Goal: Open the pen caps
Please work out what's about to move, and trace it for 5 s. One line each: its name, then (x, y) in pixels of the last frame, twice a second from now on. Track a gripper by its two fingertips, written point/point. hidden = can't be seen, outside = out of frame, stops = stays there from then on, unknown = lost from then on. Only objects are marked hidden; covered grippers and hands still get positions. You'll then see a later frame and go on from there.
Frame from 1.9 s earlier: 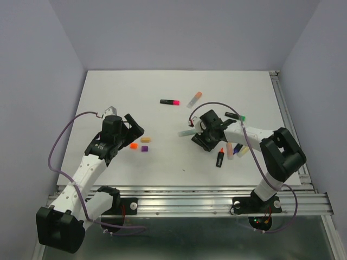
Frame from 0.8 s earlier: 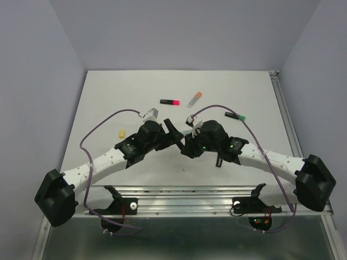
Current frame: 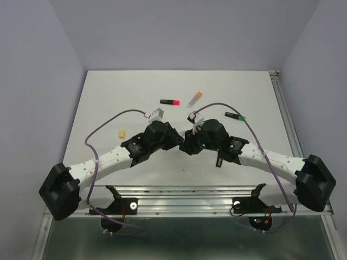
black highlighter with blue tip: hidden hidden hidden (166, 132) (159, 132) (163, 130) (164, 129) (165, 129) (144, 118) (142, 120) (153, 138)
blue cap: hidden hidden hidden (170, 137) (162, 137) hidden hidden hidden (173, 189) (179, 179) hidden
robot's left gripper: (180, 140)/(183, 138) (178, 139)/(181, 137) (176, 139)/(179, 137) (125, 106)/(127, 103) (149, 122)/(151, 120) (167, 131)/(169, 130) (167, 131)/(169, 130) (168, 131)/(170, 130) (152, 118)/(154, 117) (138, 112)/(140, 111) (154, 132)/(156, 131)
robot's right gripper: (178, 149)/(181, 146) (176, 149)/(180, 146) (176, 150)/(180, 147) (189, 177)/(189, 177) (176, 170)/(188, 160) (157, 154)/(170, 144) (158, 149)/(168, 143) (163, 146)/(167, 144) (167, 173)/(171, 169) (175, 187)/(178, 183) (191, 148)/(196, 148)

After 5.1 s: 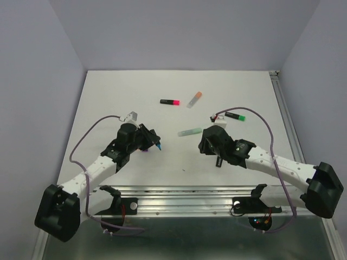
black highlighter with blue tip: (156, 142) (160, 151) (166, 152) stops
translucent pastel green highlighter: (190, 132) (190, 132) (190, 132) (190, 132) (190, 132) (190, 132) (190, 132) (190, 132) (189, 133) (181, 120) (161, 133)
pastel green cap: (198, 131) (198, 131) (198, 131) (198, 131) (198, 131) (198, 131) (198, 131) (197, 130) (195, 129) (183, 113) (162, 125)
robot's left gripper: (157, 138)/(159, 137) (160, 149)/(163, 148) (155, 151)/(164, 148) (153, 147)/(168, 142) (171, 123)/(185, 129) (181, 127)/(192, 136) (184, 130)/(195, 139) (188, 134)/(191, 136) (187, 134)/(190, 137) (177, 124)/(182, 126) (159, 137)/(164, 137)
robot's right gripper: (200, 145)/(205, 145) (221, 149)/(226, 151) (221, 152)/(228, 154) (218, 151)/(236, 157) (213, 147)/(230, 151) (211, 147)/(227, 151) (210, 147)/(227, 151) (211, 147)/(227, 150) (212, 146)/(229, 149) (217, 148)/(233, 152) (218, 152)/(233, 155)

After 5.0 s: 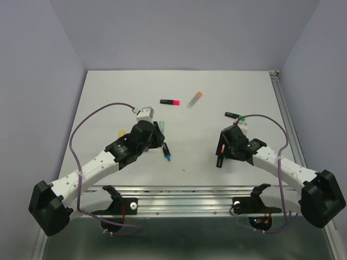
translucent pastel green highlighter: (161, 133) (168, 132) (180, 135) (191, 141) (193, 141) (195, 141) (197, 141) (200, 144) (197, 180) hidden hidden
pastel green cap: (162, 125) (169, 123) (183, 127) (194, 133) (194, 133) (197, 134) hidden hidden hidden (196, 123) hidden
robot's left gripper: (159, 137)/(164, 137) (165, 136)/(170, 136) (175, 135)/(180, 136) (188, 144)/(193, 146) (190, 144)/(195, 146) (192, 145)/(197, 147) (194, 145)/(199, 146) (196, 151)/(201, 152) (191, 179)/(196, 181) (157, 150)/(162, 148) (153, 151)/(158, 149)
robot's right gripper: (218, 152)/(233, 155) (220, 152)/(232, 155) (211, 147)/(223, 149) (196, 133)/(206, 135) (197, 130)/(207, 133) (192, 129)/(202, 132) (194, 131)/(197, 132) (200, 133)/(203, 134) (218, 105)/(221, 106) (176, 132)/(179, 133) (156, 128)/(159, 128)

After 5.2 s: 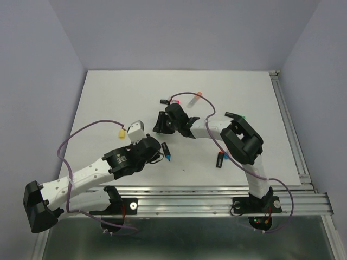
robot's left gripper: (153, 151)/(158, 149) (161, 150)/(166, 149) (196, 146)/(201, 146) (210, 150)/(219, 152) (201, 148)/(217, 152) (174, 149)/(191, 151) (168, 149)/(185, 151) (164, 148)/(181, 149) (163, 147)/(180, 149) stops
robot's right gripper: (153, 130)/(159, 130) (170, 116)/(186, 119) (222, 119)/(238, 127) (227, 122)/(244, 130) (219, 122)/(238, 125) (223, 108)/(241, 103) (237, 116)/(250, 105) (235, 116)/(247, 106) (231, 121)/(242, 113) (229, 128)/(240, 122) (230, 126)/(238, 123)

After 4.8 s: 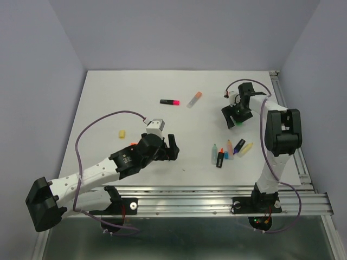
black highlighter with green cap: (236, 118) (236, 117) hidden (242, 114) (242, 114) (241, 113) (238, 112) (235, 114) (219, 130) (191, 142) hidden
robot's left gripper: (161, 147)/(178, 149) (160, 147)/(177, 148) (159, 147)/(176, 148) (159, 146)/(176, 147) (159, 146)/(176, 146) (159, 145)/(177, 146) (158, 145)/(176, 146) (158, 146)/(175, 146) (174, 144)/(190, 146) (180, 144)/(196, 146) (184, 143)/(188, 144)
robot's right gripper: (228, 128)/(239, 122) (232, 126)/(235, 125) (227, 125)/(236, 123) (232, 110)/(246, 111) (235, 108)/(249, 110) (236, 109)/(245, 110) (236, 108)/(242, 109) (237, 107)/(242, 108) (211, 120)/(216, 121) (184, 133)/(188, 135) (180, 132)/(184, 135)

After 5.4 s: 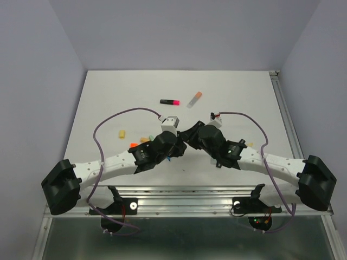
black highlighter with green cap: hidden (183, 154) (199, 141) (198, 143) (192, 145) hidden (182, 144) (194, 161) (188, 146) (188, 144) (189, 142)
robot's left gripper: (183, 146)/(186, 146) (186, 159)/(189, 159) (200, 189)/(200, 189) (183, 166)/(198, 168) (184, 150)/(198, 152) (189, 150)/(196, 151) (188, 150)/(191, 151) (197, 167)/(199, 167) (191, 151)/(193, 152) (193, 150)/(195, 151) (194, 147)/(195, 147)
robot's right gripper: (180, 133)/(184, 135) (183, 142)/(187, 145) (207, 127)/(211, 130) (202, 128)/(205, 130) (189, 135)/(193, 137) (187, 138)/(190, 140) (188, 134)/(191, 137) (211, 105)/(211, 105) (195, 131)/(200, 131) (189, 141)/(187, 137) (187, 137)/(186, 135)

